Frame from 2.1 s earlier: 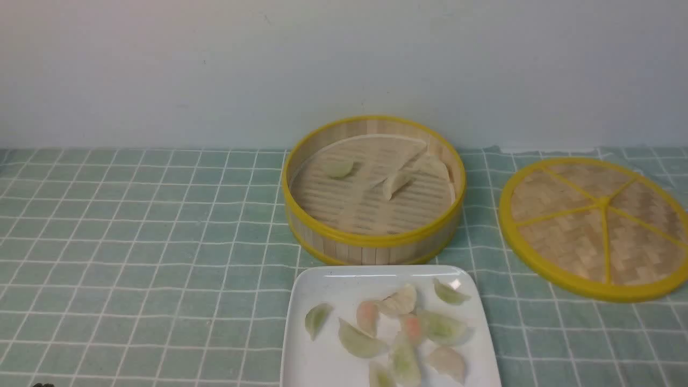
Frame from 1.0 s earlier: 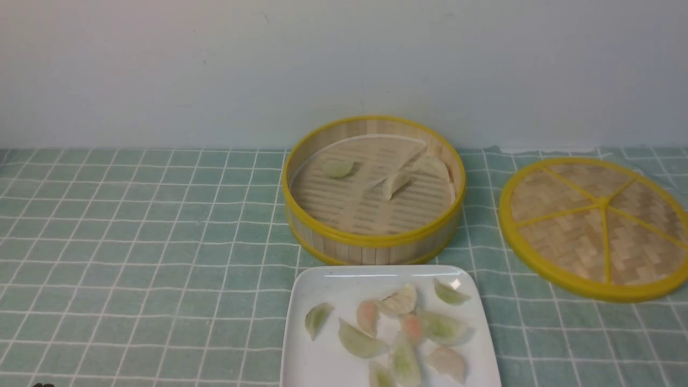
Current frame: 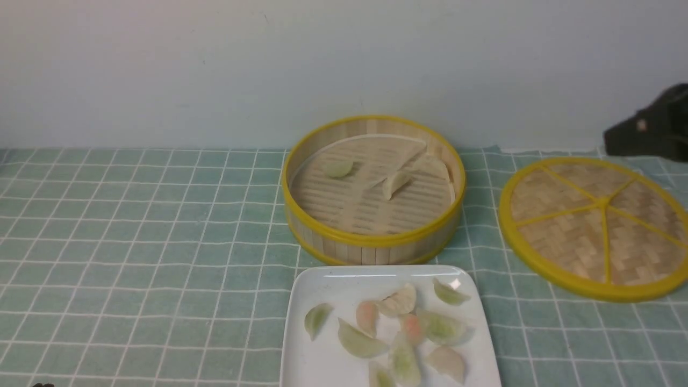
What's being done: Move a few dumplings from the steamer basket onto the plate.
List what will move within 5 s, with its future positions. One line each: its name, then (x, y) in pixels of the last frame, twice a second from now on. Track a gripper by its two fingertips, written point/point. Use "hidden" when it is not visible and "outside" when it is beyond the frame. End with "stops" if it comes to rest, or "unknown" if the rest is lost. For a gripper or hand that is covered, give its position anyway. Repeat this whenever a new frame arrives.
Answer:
white dumpling: (431, 168) (431, 168) (431, 168) (430, 170) (428, 177) (428, 172) (428, 178) (419, 166) (400, 170) (377, 331) (381, 350)
robot's right gripper: (615, 140)/(616, 140) (458, 135)/(461, 134) (415, 162)/(435, 149) (421, 170)/(439, 154) (428, 166)/(432, 163) (432, 128)/(432, 128) (419, 185)/(441, 166) (427, 161)/(437, 153) (390, 181)/(403, 174) (385, 336)/(400, 325) (349, 191)/(394, 174)

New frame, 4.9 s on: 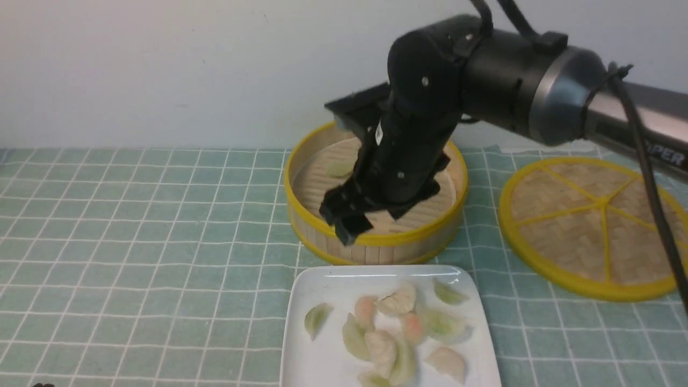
white dumpling: hidden (394, 184) (394, 184) (383, 118) (387, 251) (412, 323) (428, 334) stops
robot's right gripper: (348, 241)/(391, 218) (371, 159)/(413, 152) (380, 189)/(404, 184) (389, 129)/(404, 125) (416, 301)/(430, 292) (407, 322)/(439, 304) (465, 167)/(468, 166) (590, 141)/(590, 141) (682, 89)/(682, 89) outside outside

